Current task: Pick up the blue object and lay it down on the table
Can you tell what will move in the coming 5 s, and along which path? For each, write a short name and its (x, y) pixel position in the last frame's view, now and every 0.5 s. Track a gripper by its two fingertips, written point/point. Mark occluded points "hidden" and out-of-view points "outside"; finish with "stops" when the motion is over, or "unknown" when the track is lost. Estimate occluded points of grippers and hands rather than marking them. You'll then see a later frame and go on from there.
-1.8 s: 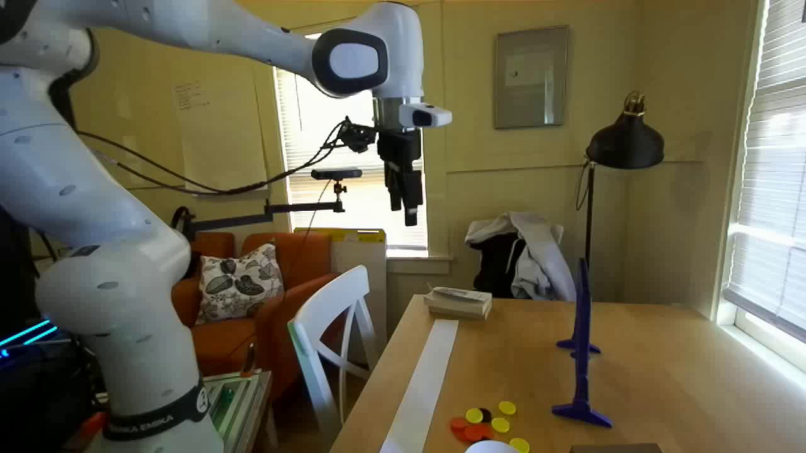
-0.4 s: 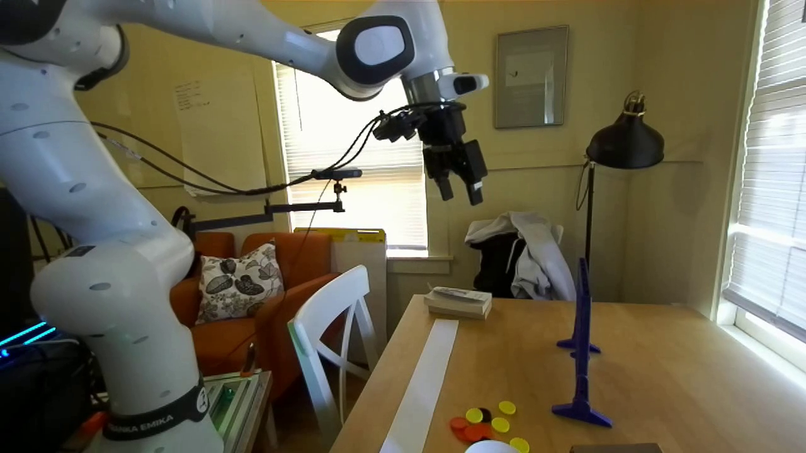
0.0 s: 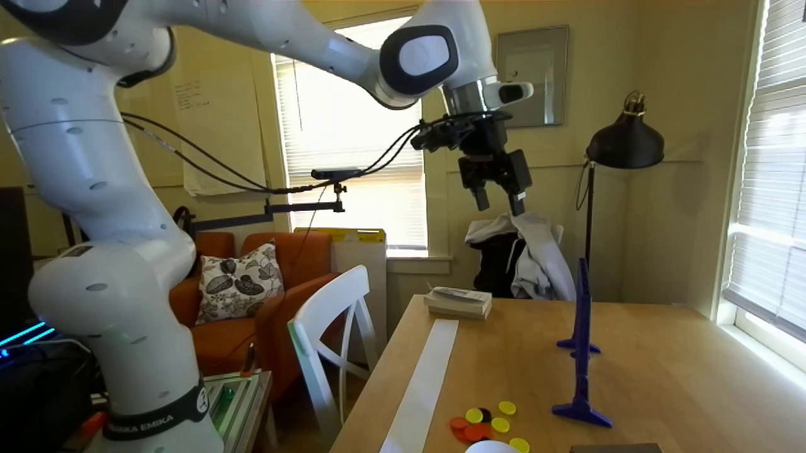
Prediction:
gripper: (518, 214)/(487, 210) (546, 228)/(511, 222) (552, 230)/(522, 219) (569, 250)/(552, 228) (582, 272)/(581, 245) (587, 275)/(587, 248) (587, 282)/(593, 253) (581, 294)/(595, 265) (575, 300)/(595, 271) (578, 303)/(605, 275) (581, 321)/(613, 293)

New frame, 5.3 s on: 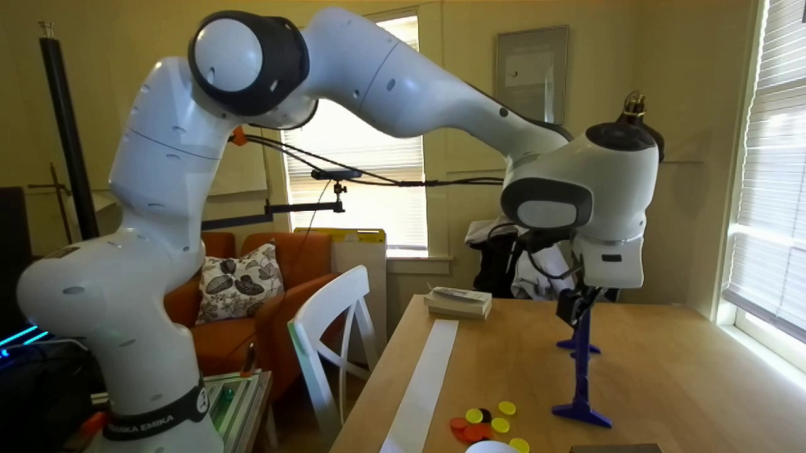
blue Connect Four grid: (583, 331) (583, 331) (583, 331) (583, 331) (584, 328) (585, 324) (570, 321) (574, 317) (579, 312) (599, 308) (614, 306)
gripper: (576, 328)/(610, 302) (582, 331)/(619, 307) (575, 329)/(611, 306) (575, 330)/(610, 309) (578, 335)/(612, 315) (590, 333)/(606, 324) (598, 330)/(605, 325) (607, 328)/(613, 322) (615, 318)/(619, 311) (634, 309)/(635, 300) (653, 300)/(652, 292)

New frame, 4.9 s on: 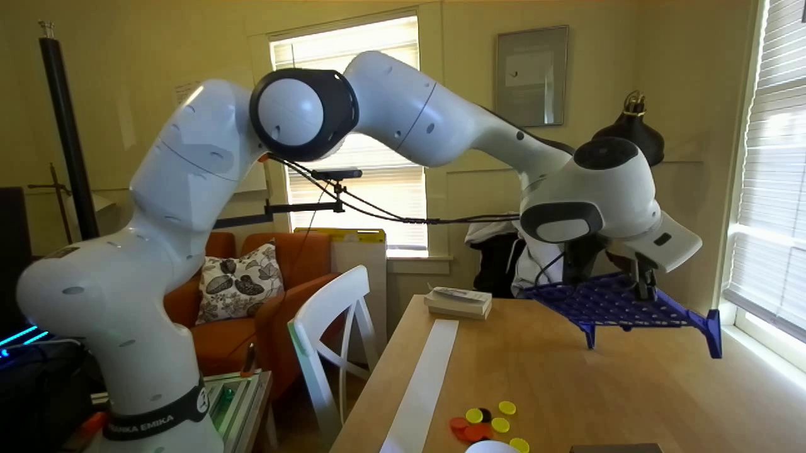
gripper: (651, 302)/(650, 293) (655, 306)/(654, 297) (655, 313)/(655, 304) (655, 315)/(655, 306) (656, 309)/(656, 300) (647, 308)/(647, 299) (645, 321)/(645, 313) (644, 335)/(645, 326) (644, 337)/(645, 328) (642, 327)/(641, 318) (641, 329)/(639, 320)

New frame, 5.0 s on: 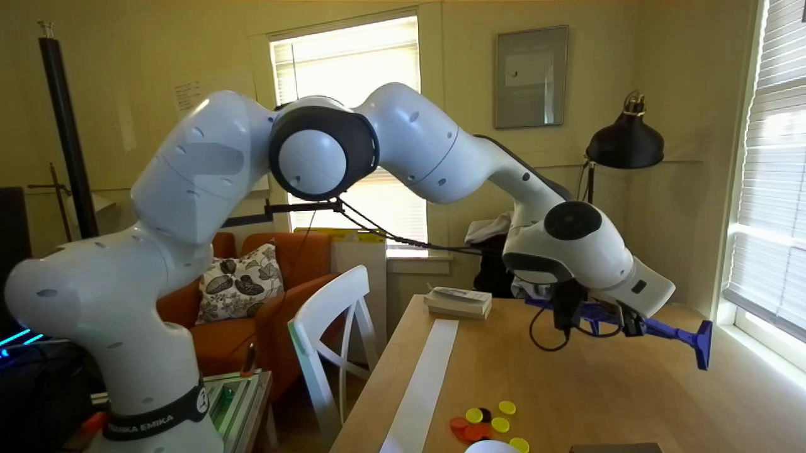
blue Connect Four grid: (608, 316) (607, 323) (609, 328) (611, 332) (612, 336) (613, 337) (614, 337) (617, 340) (621, 343) (625, 349) (626, 353)
gripper: (641, 329)/(639, 320) (640, 342)/(639, 334) (643, 345)/(642, 336) (648, 350)/(646, 341) (649, 356)/(647, 347) (652, 356)/(650, 347) (653, 356)/(651, 347) (655, 356)/(652, 347) (659, 359)/(656, 350) (664, 364)/(660, 354) (666, 366)/(662, 356)

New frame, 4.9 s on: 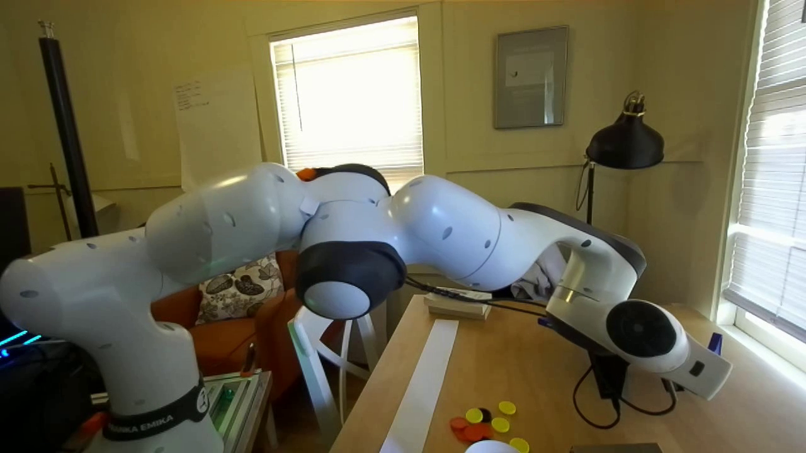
gripper: (666, 366)/(662, 356) (666, 367)/(662, 357) (666, 368)/(663, 358) (666, 402)/(658, 382) (674, 422)/(646, 381) (682, 413)/(646, 376) (674, 391)/(637, 360) (644, 373)/(611, 345) (606, 347)/(578, 322) (591, 329)/(565, 308) (583, 320)/(557, 300)

